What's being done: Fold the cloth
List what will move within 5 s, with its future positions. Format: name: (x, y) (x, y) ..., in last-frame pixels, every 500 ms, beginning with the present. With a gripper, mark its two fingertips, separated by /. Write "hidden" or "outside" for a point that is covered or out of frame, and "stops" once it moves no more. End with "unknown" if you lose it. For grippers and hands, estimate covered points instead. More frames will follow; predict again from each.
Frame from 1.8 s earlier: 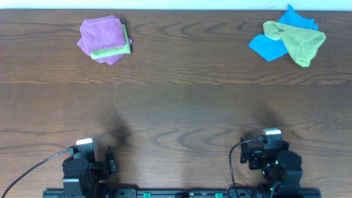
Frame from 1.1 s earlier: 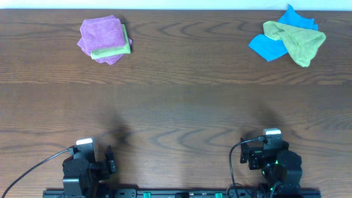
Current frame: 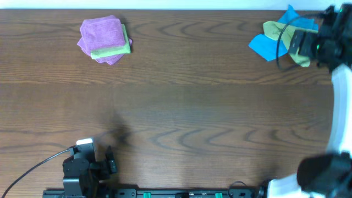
green cloth: (297, 42) (297, 42) (297, 42) (295, 41) (288, 44) (269, 51) (222, 111) (197, 125) (184, 66) (191, 60) (191, 60)
robot's left gripper: (81, 152)/(110, 148) (81, 152)/(110, 148) (81, 152)/(110, 148) (81, 152)/(110, 148) (81, 152)/(110, 148) (81, 152)/(110, 148) (81, 152)/(110, 148) (79, 153)/(108, 148) (82, 149)/(111, 145) (90, 139)/(118, 138) (101, 126)/(127, 122)
robot's right gripper: (292, 39)/(324, 46) (296, 26)/(323, 33) (291, 34)/(315, 41) (301, 40)/(301, 40) (310, 23)/(310, 23) (275, 42)/(275, 42) (239, 98)/(239, 98) (207, 106)/(207, 106) (188, 44)/(210, 36) (179, 70)/(203, 58) (172, 91)/(190, 75)

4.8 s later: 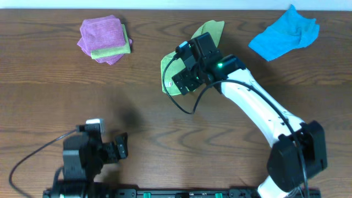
green cloth: (191, 60) (191, 60) (192, 59) (192, 58) (192, 55) (195, 55) (200, 58) stops
robot's left gripper: (101, 136)/(127, 134) (109, 111)/(134, 107) (115, 109)/(138, 105) (116, 110)/(139, 105) (115, 106)/(139, 104) (114, 101)/(138, 100) (114, 96)/(138, 95) (136, 87)/(154, 81) (169, 81)/(185, 77) (176, 79)/(193, 74) (184, 78)/(198, 74)
robot's right gripper: (175, 84)/(196, 68) (164, 99)/(180, 83) (160, 103)/(172, 89) (162, 94)/(168, 88) (161, 81)/(161, 81) (180, 72)/(180, 72) (209, 57)/(209, 57) (208, 56)/(208, 56) (204, 55)/(204, 55) (202, 56)/(202, 56) (201, 56)/(201, 56)

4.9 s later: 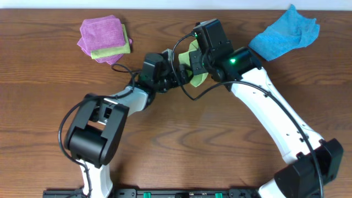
green cloth: (199, 60) (199, 60) (194, 56) (189, 50) (188, 42) (185, 42) (185, 53) (200, 77) (209, 92) (210, 94) (211, 94)
robot's left gripper: (182, 77)/(196, 72) (189, 74)/(190, 74) (172, 64)/(172, 63) (157, 47)/(158, 47) (146, 32)/(146, 32) (142, 28)/(142, 28) (146, 44)/(146, 44) (144, 70)/(145, 70) (158, 99)/(158, 99) (162, 115)/(174, 112) (164, 115)/(175, 110)
robot's right gripper: (201, 56)/(201, 56) (200, 58)/(200, 58) (206, 54)/(206, 54) (216, 46)/(216, 46) (225, 18)/(225, 18) (223, 11)/(223, 11) (226, 37)/(226, 37) (232, 69)/(232, 69) (236, 109)/(236, 109) (239, 112)/(239, 112) (238, 111)/(238, 111)

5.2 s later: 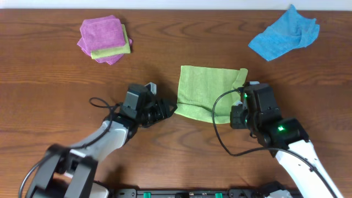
green cloth: (211, 94) (211, 94) (211, 95) (211, 95) (211, 95) (211, 95) (213, 100) (216, 106) (213, 100) (208, 76) (203, 57)
robot's left gripper: (166, 111)/(177, 106) (174, 111)/(183, 106) (177, 110)/(184, 107) (181, 107)/(182, 106) (179, 108)/(182, 106) (180, 107)/(181, 107) (174, 106)/(174, 106) (180, 111)/(180, 111) (177, 102)/(177, 102) (167, 57)/(168, 56) (158, 26)/(158, 26)
robot's right gripper: (237, 111)/(237, 111) (237, 111)/(237, 111) (237, 111)/(237, 111) (237, 111)/(237, 111) (237, 112)/(237, 112) (237, 112)/(237, 112) (236, 117)/(236, 117) (250, 133)/(250, 133) (235, 93)/(235, 93) (222, 48)/(222, 48) (226, 14)/(226, 14)

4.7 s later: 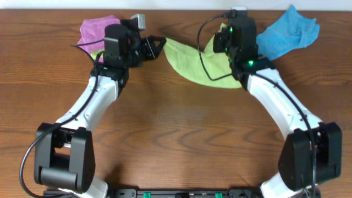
green cloth: (206, 62) (200, 53) (197, 63) (201, 83) (205, 93) (206, 89) (206, 83) (206, 80) (205, 77) stops
robot's left gripper: (164, 38)/(164, 38) (159, 39)/(160, 39) (159, 71)/(159, 71) (166, 100)/(166, 100) (164, 114)/(165, 114) (169, 85)/(169, 85) (172, 71)/(173, 71) (173, 65)/(174, 65) (171, 58)/(172, 58) (171, 61)/(171, 61) (166, 67)/(175, 65)
robot's right gripper: (223, 27)/(223, 27) (226, 29)/(226, 29) (229, 59)/(229, 59) (233, 104)/(233, 104) (234, 124)/(234, 124) (234, 96)/(234, 96) (236, 85)/(236, 85) (241, 77)/(241, 77) (238, 62)/(238, 62) (238, 67)/(238, 67) (234, 68)/(244, 70)

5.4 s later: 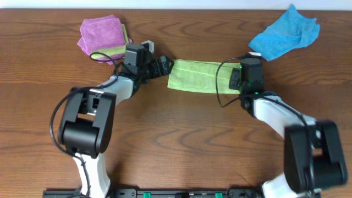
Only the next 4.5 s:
green cloth: (206, 76) (207, 77) (208, 77) (208, 77) (208, 77) (208, 76) (208, 76) (203, 77) (197, 75) (192, 76)
robot's left gripper: (155, 67)/(173, 62) (176, 68)/(176, 68) (179, 71)/(180, 71) (176, 69)/(176, 69) (175, 71)/(176, 71) (176, 72)/(176, 72) (176, 72)/(177, 72) (176, 73)/(177, 72) (178, 73)/(178, 73) (177, 78)/(177, 78)
robot's right gripper: (236, 71)/(249, 74) (240, 81)/(255, 89) (246, 93)/(258, 103) (240, 91)/(251, 100) (238, 85)/(247, 94) (238, 79)/(244, 86) (240, 82)/(240, 82) (229, 76)/(229, 76) (210, 67)/(210, 67) (202, 67)/(202, 67)

